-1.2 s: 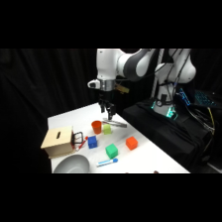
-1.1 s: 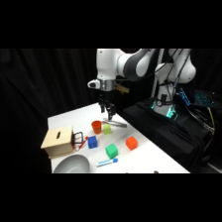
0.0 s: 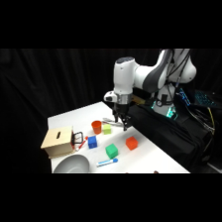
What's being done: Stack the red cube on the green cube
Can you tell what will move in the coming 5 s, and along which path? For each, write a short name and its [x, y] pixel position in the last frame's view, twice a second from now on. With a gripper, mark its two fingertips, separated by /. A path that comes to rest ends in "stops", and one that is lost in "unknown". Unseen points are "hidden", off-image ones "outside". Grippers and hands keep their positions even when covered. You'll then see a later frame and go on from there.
red cube: [132, 143] [132, 143] [132, 143] [132, 143] [132, 143] [132, 143] [131, 143] [130, 143] [127, 141] [120, 137] [113, 136]
gripper: [116, 121]/[125, 130] [125, 127]/[135, 136] [130, 132]/[140, 141] [130, 135]/[140, 144] [129, 136]/[139, 145] [128, 137]/[137, 146] [128, 138]/[135, 146] [128, 141]/[133, 146] [125, 139]/[130, 145] [118, 135]/[123, 141] [110, 133]/[114, 138]

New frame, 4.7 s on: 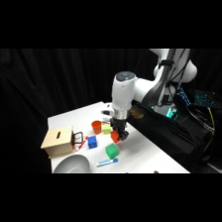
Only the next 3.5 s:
red cube: [117, 136] [111, 137] [110, 139] [111, 142] [113, 145] stops
gripper: [115, 134]/[119, 140] [108, 134]/[113, 139] [108, 137]/[112, 142] [110, 140]/[114, 146] [111, 142]/[115, 148] [109, 139]/[117, 150] [107, 138]/[116, 148] [107, 133]/[116, 144]

